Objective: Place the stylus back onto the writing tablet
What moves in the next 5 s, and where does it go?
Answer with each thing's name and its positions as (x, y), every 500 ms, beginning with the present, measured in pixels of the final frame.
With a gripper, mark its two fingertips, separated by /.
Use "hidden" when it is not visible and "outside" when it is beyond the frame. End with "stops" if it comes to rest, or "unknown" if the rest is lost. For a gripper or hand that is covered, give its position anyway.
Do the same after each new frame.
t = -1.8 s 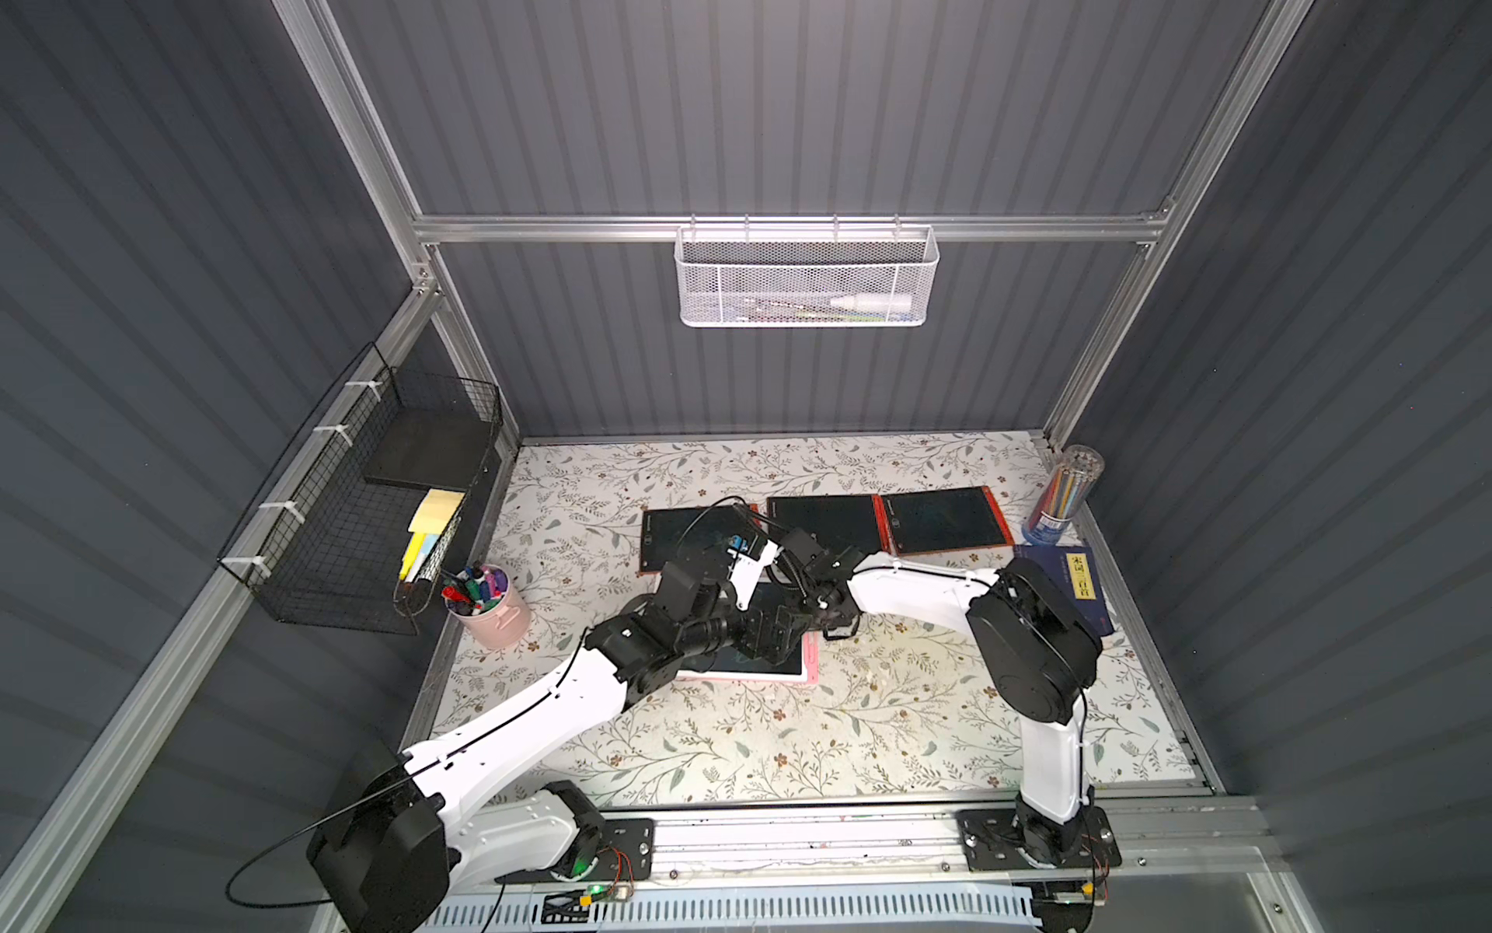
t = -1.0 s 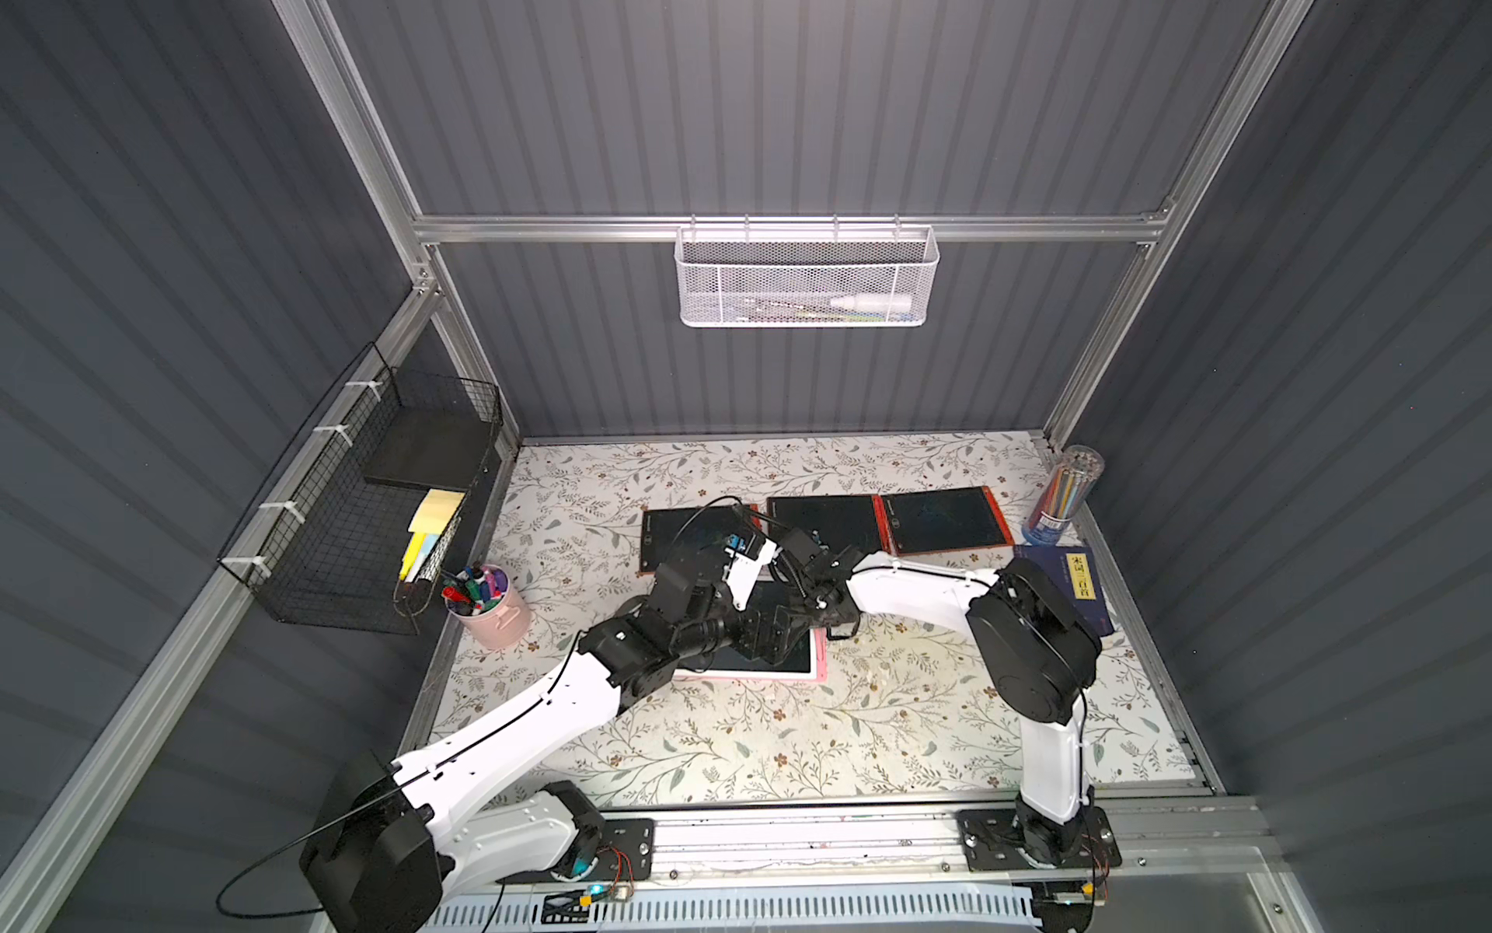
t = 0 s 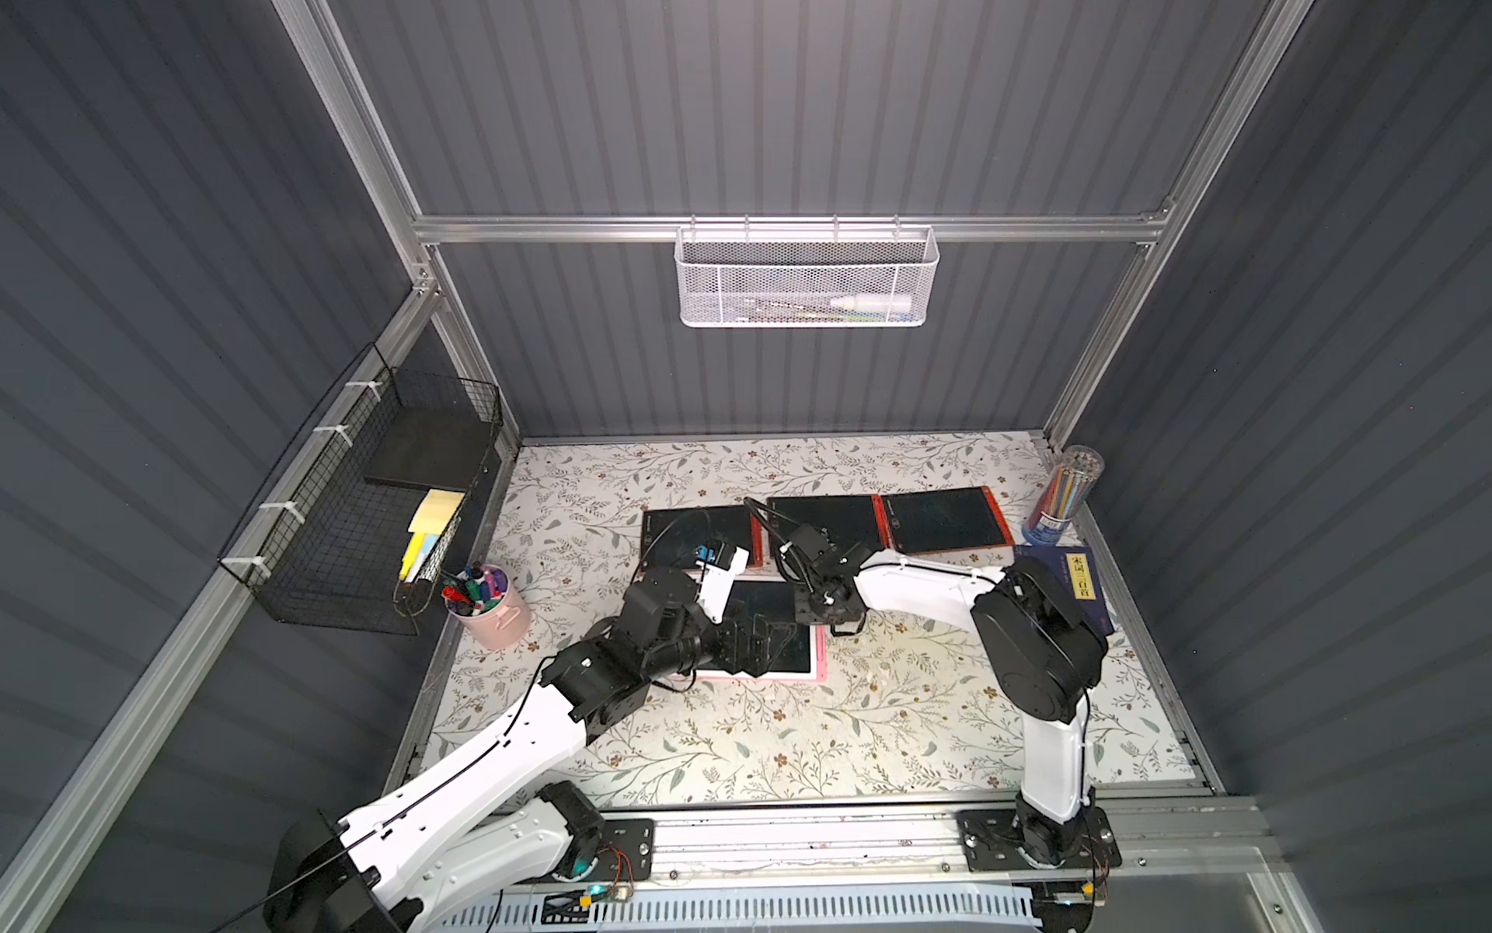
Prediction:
right gripper: (800, 623)/(800, 599) (802, 624)/(802, 601) (804, 625)/(804, 602) (805, 624)/(805, 601) (808, 624)/(808, 600) (809, 625)/(809, 602) (813, 627)/(813, 604) (832, 639)/(832, 613) (836, 652)/(836, 625) (821, 663)/(821, 637) (818, 668)/(818, 642)

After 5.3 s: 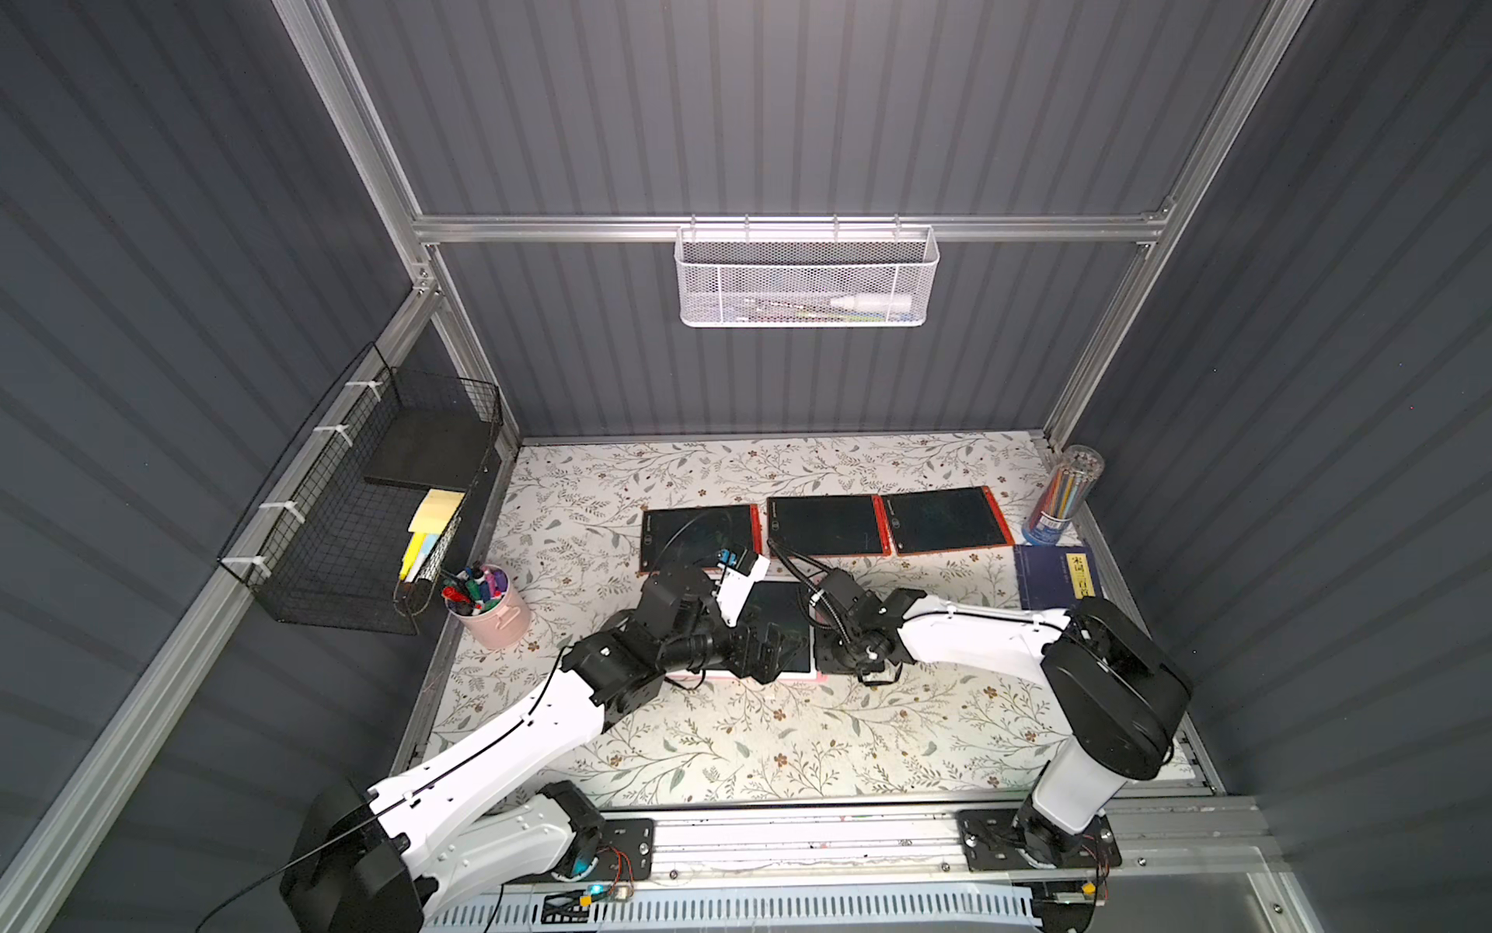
left gripper: (772, 681)/(788, 634) (772, 681)/(788, 634) (772, 681)/(788, 634) (772, 681)/(788, 634) (772, 681)/(790, 634) (772, 681)/(790, 634) (772, 681)/(790, 634) (772, 681)/(790, 634) (771, 678)/(788, 631) (775, 641)/(776, 602) (789, 560)/(757, 545)
right gripper: (818, 669)/(818, 644) (818, 671)/(818, 645) (816, 670)/(816, 644) (814, 665)/(814, 639) (829, 643)/(829, 617) (815, 618)/(815, 594) (811, 619)/(811, 595) (808, 620)/(808, 597) (808, 616)/(808, 592) (822, 607)/(822, 581) (853, 604)/(853, 571)

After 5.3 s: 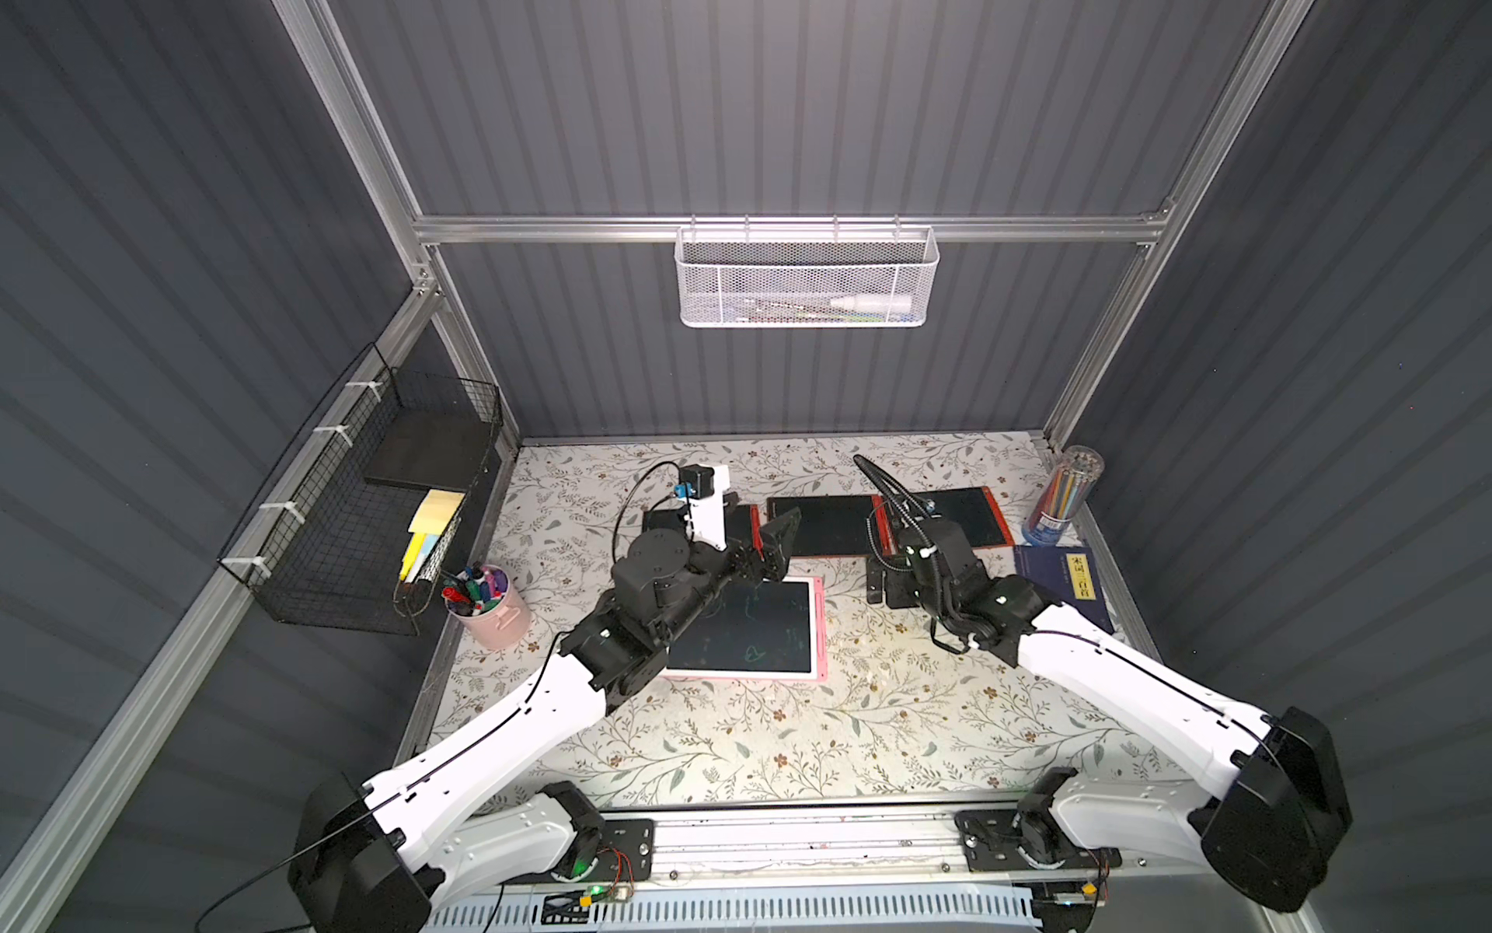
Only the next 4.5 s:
left gripper: (797, 511)/(746, 511) (703, 505)/(625, 510) (624, 501)/(557, 519) (596, 503)/(529, 525) (606, 511)/(541, 528) stops
right gripper: (872, 602)/(872, 564) (926, 598)/(931, 559) (968, 596)/(978, 555) (986, 588)/(1005, 543) (990, 586)/(1009, 546) (974, 591)/(988, 552) (950, 595)/(957, 555) stops

